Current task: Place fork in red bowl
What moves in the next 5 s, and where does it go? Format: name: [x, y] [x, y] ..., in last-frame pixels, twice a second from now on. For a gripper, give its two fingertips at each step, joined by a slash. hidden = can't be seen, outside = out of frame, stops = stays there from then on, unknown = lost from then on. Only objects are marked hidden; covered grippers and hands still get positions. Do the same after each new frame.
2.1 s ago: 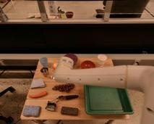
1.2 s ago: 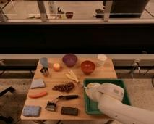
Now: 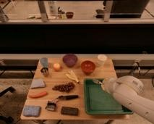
metal fork: [100, 83] [101, 78] [99, 73] [98, 70] [95, 67] [94, 65] [92, 63] [91, 63] [91, 63] stops
robot's right gripper: [103, 83]/[103, 81] [103, 77]/[103, 76] [102, 73]/[102, 72] [99, 70]/[99, 69] [96, 66]/[96, 65] [95, 64]/[95, 63] [92, 62]/[92, 61] [91, 62]/[91, 61] [90, 62]/[89, 61] [87, 61]/[87, 60] [88, 62]/[87, 61]

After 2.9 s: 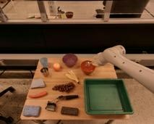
metal fork: [92, 63] [91, 63] [91, 63] [91, 62] [90, 62] [90, 62] [90, 61] [89, 61] [89, 61] stops
robot's right gripper: [93, 62]/[93, 61] [91, 62]/[91, 61] [90, 62]/[90, 61] [87, 61]/[87, 60] [88, 62]/[88, 61] [87, 60]/[86, 59] [87, 61]/[87, 59] [88, 61]/[87, 58] [88, 60]/[88, 57] stops

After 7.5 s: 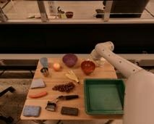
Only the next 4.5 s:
metal fork: [90, 60] [89, 60] [88, 60] [88, 61] [88, 62] [89, 63] [89, 63] [89, 64] [89, 67] [89, 68]
robot's right gripper: [90, 60]/[90, 57] [89, 59]/[89, 58] [88, 58]/[88, 58] [89, 59]/[89, 59] [89, 61]/[89, 60] [89, 62]/[89, 61] [90, 66]/[89, 58] [91, 69]/[89, 55] [91, 69]/[90, 55] [91, 67]/[90, 53]

